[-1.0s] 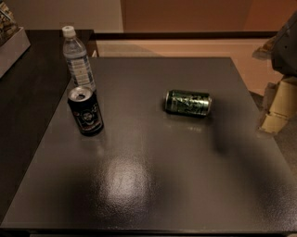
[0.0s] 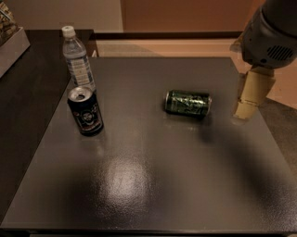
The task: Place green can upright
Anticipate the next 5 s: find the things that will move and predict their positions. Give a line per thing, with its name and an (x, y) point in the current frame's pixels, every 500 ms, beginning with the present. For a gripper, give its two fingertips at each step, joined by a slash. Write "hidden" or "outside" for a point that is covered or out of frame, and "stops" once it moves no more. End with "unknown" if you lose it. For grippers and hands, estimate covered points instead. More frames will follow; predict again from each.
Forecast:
green can: (188, 103) (188, 103) (188, 103) (188, 103) (188, 103) (188, 103) (188, 103) (188, 103) (188, 106) (189, 100) (190, 94)
robot gripper: (239, 122)/(232, 47) (222, 119)/(219, 51) (206, 117)/(205, 55) (192, 117)/(193, 61) (185, 122)/(188, 70) (181, 126)/(184, 75) (179, 128)/(183, 78) (178, 127)/(183, 82) (180, 121)/(182, 94) (180, 114)/(182, 88) (180, 106)/(183, 82)

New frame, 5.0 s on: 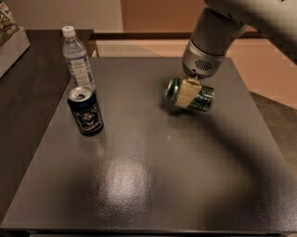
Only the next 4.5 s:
green can: (190, 94) (188, 88) (186, 85) (184, 84) (184, 84) (182, 84) (179, 86) (178, 89) (179, 93) (178, 94)
robot gripper: (180, 106)/(183, 82) (175, 98)/(179, 75) (173, 93)/(177, 70) (172, 89)/(177, 67) (173, 88)/(177, 67) (172, 89)/(177, 68) (171, 91)/(175, 70) (170, 94)/(175, 73) (171, 96)/(176, 76) (171, 98)/(176, 78)

